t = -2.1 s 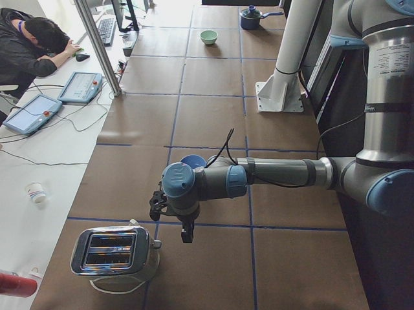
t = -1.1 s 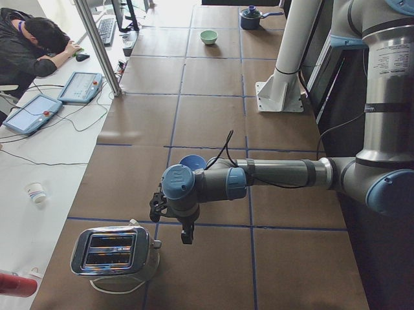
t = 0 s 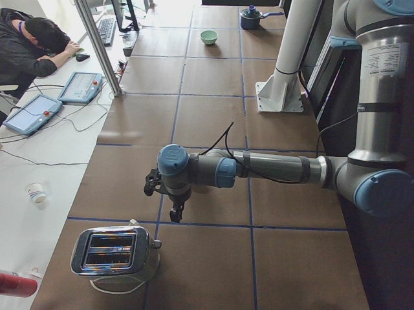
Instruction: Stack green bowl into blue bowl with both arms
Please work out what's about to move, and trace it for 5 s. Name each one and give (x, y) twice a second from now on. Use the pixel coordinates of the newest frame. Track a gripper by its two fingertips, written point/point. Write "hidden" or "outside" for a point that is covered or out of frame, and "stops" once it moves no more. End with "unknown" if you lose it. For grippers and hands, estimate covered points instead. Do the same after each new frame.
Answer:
blue bowl: hidden hidden hidden (191, 171) hidden hidden (188, 98) (202, 87) stops
robot's left gripper: (180, 217)/(186, 194) (183, 188)/(187, 169) (191, 187)/(191, 169) (196, 185)/(196, 173) (197, 173)/(197, 172) (185, 138)/(184, 138) (194, 104)/(194, 104) (205, 95)/(205, 95) (207, 97)/(206, 92) (200, 96)/(196, 83) (193, 99)/(191, 85)
robot's right gripper: outside outside outside outside outside outside (204, 0)/outside (204, 1)/outside (205, 1)/outside (204, 5)/(205, 1) (207, 22)/(208, 18)

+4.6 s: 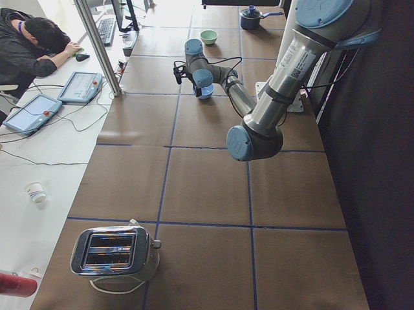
green bowl: (208, 37) (208, 37) (208, 37) (208, 37) (205, 36) (201, 36) (198, 45) (201, 61) (203, 71) (203, 78) (203, 81)
robot's left gripper: (198, 96)/(193, 83) (192, 101)/(190, 87) (189, 109)/(189, 95) (186, 115)/(187, 101) (183, 117)/(184, 102) (180, 120)/(181, 105) (179, 132)/(180, 118) (173, 149)/(178, 135) (167, 159)/(173, 145) (167, 162)/(173, 148) (168, 164)/(173, 150)
robot's right gripper: (204, 9)/(206, 5) (208, 26)/(210, 22) (210, 31)/(212, 27) (212, 33)/(212, 32) (211, 34)/(211, 33) (204, 33)/(204, 33) (200, 42)/(200, 42) (203, 59)/(203, 59) (205, 71)/(205, 70) (205, 75)/(205, 74) (205, 77)/(205, 76)

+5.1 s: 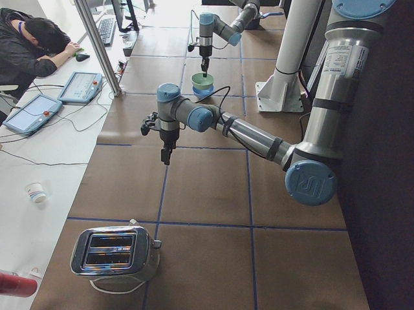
robot's left gripper: (168, 164)/(173, 150) (168, 165)/(174, 150) (167, 167)/(173, 152) (170, 184)/(175, 166) (177, 209)/(181, 188) (183, 221)/(185, 198) (184, 223)/(187, 200) (186, 229)/(189, 206) (186, 239)/(190, 215) (193, 246)/(195, 221) (194, 246)/(196, 221)
robot's right gripper: (204, 77)/(205, 76) (203, 77)/(206, 73) (197, 63)/(200, 59) (193, 45)/(193, 39) (194, 22)/(193, 16) (200, 8)/(199, 3) (208, 5)/(208, 0) stops

